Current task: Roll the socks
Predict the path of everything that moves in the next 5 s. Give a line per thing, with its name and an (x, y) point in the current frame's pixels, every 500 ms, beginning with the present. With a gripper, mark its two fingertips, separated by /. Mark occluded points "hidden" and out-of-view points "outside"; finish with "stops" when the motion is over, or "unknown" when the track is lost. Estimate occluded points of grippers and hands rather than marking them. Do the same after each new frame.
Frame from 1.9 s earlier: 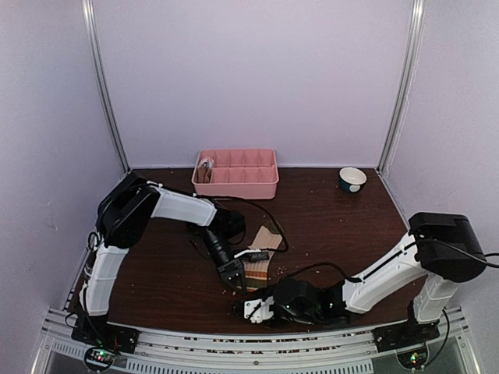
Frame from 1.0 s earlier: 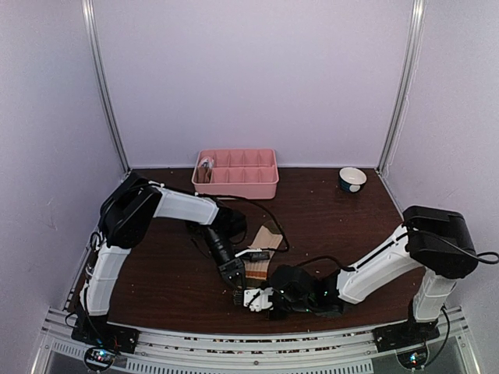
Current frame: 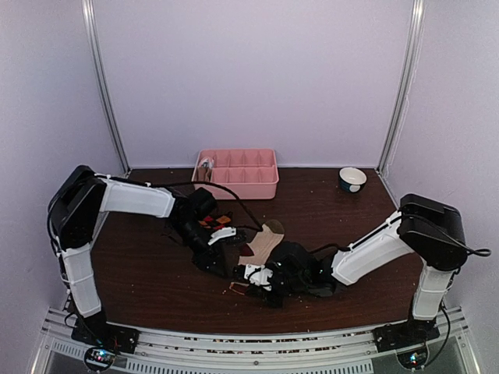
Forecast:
left gripper: (221, 277)/(228, 276) (225, 293)/(232, 293) (232, 292)/(240, 290) (236, 291)/(242, 289) (235, 294)/(241, 292) (236, 293)/(242, 292) (237, 292)/(242, 290) (237, 291)/(242, 289) (236, 291)/(242, 289) (239, 291)/(244, 289) (242, 289)/(248, 287)
right gripper: (246, 293)/(267, 304) (248, 292)/(258, 295) stops

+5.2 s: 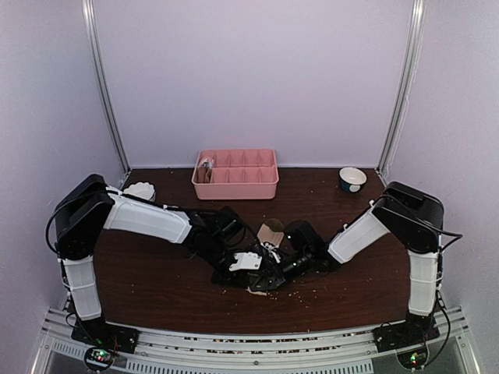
left gripper: (243, 288)/(249, 286) (249, 286)/(253, 285) (246, 286)/(250, 284) (247, 285)/(251, 284) (247, 285)/(251, 283) (246, 284)/(250, 283) (246, 284)/(250, 283) (240, 278)/(245, 277) (226, 264)/(233, 263) (212, 250)/(220, 249) (222, 277)/(229, 276)
right gripper: (252, 289)/(258, 291) (262, 282)/(269, 287) (294, 250)/(312, 270) (288, 284)/(304, 302) (276, 301)/(286, 309) (272, 299)/(281, 307) (269, 298)/(281, 306) (265, 294)/(278, 303) (259, 288)/(271, 295) (254, 282)/(265, 287) (253, 281)/(264, 285)

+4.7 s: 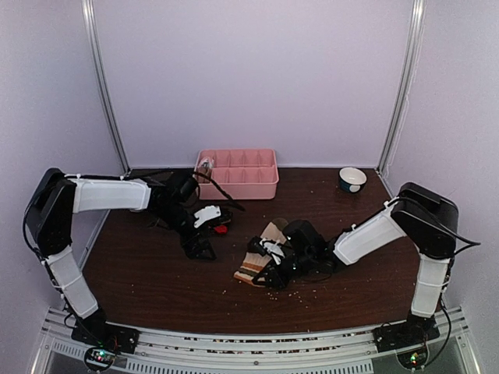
left gripper: (207, 259)/(216, 259) (232, 289)/(238, 287) (239, 281)/(245, 280) (242, 280)/(246, 279) (245, 283)/(250, 282) (247, 283)/(251, 282) (243, 283)/(247, 281) (240, 283)/(244, 280) stops
right gripper: (253, 281)/(264, 285) (253, 281)/(264, 284) (253, 280)/(264, 284) (253, 280)/(264, 284) (258, 279)/(266, 283) (264, 281)/(271, 286) (268, 288)/(276, 294) (273, 295)/(281, 301) (270, 299)/(279, 305) (265, 298)/(273, 304) (265, 293)/(273, 300)

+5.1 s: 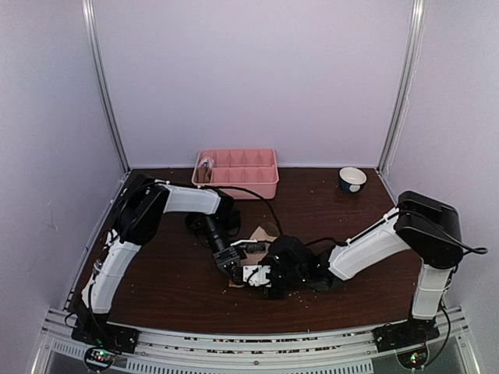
left gripper: (236, 283)/(241, 280) (224, 280)/(230, 279) (225, 285)/(233, 285) (231, 297)/(239, 296) (236, 286)/(242, 284) (240, 276)/(245, 274) (240, 275)/(244, 273) (240, 275)/(244, 273) (238, 274)/(243, 271) (238, 272)/(242, 269) (233, 268)/(239, 265)
right gripper: (264, 292)/(273, 298) (252, 285)/(260, 289) (246, 281)/(254, 284) (248, 280)/(255, 282) (249, 279)/(256, 281) (255, 276)/(262, 281) (282, 261)/(292, 276) (288, 265)/(302, 283) (266, 290)/(277, 297) (265, 289)/(274, 295) (263, 286)/(271, 292)

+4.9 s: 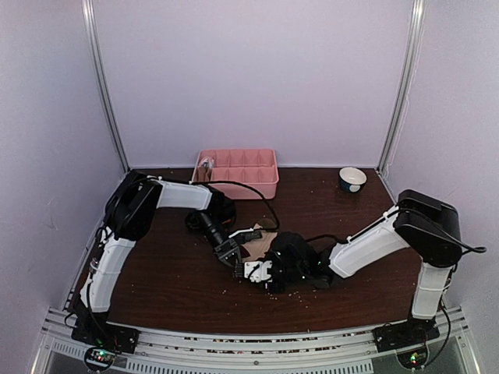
left gripper: (237, 270)/(242, 267) (214, 258)/(224, 254) (191, 245)/(205, 241) (167, 232)/(186, 229) (212, 265)/(223, 266) (229, 274)/(236, 273) (236, 272)/(242, 270) (242, 271)/(247, 270) (239, 276)/(244, 275) stops
right gripper: (264, 287)/(273, 293) (257, 281)/(265, 287) (249, 275)/(258, 280) (242, 270)/(250, 274) (245, 267)/(253, 271) (246, 266)/(254, 271) (249, 268)/(257, 272) (254, 269)/(261, 273) (274, 270)/(282, 277) (307, 256)/(315, 274) (282, 283)/(292, 294)

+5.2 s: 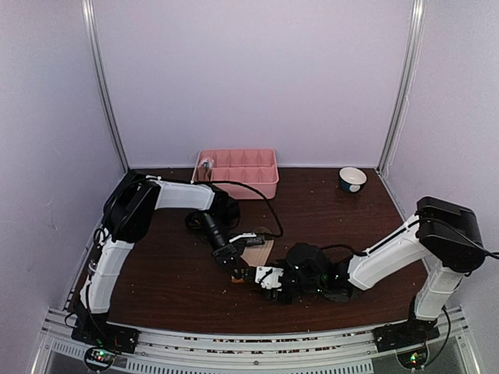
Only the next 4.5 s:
beige striped sock: (254, 256) (252, 255) (249, 254) (248, 253) (245, 251) (240, 249) (241, 249) (244, 250) (248, 253) (250, 256)
left gripper: (237, 279)/(242, 277) (235, 277)/(240, 275) (233, 276)/(238, 274) (231, 275)/(236, 273) (220, 267)/(225, 265) (216, 275)/(222, 275) (221, 275)/(228, 274) (227, 273)/(233, 271) (231, 277)/(237, 276) (238, 275)/(242, 273)
right gripper: (270, 296)/(281, 303) (265, 296)/(275, 302) (262, 294)/(271, 300) (259, 292)/(268, 298) (242, 276)/(262, 285) (235, 265)/(245, 270) (236, 264)/(244, 268) (239, 265)/(247, 268) (246, 268)/(253, 272) (248, 270)/(255, 273)

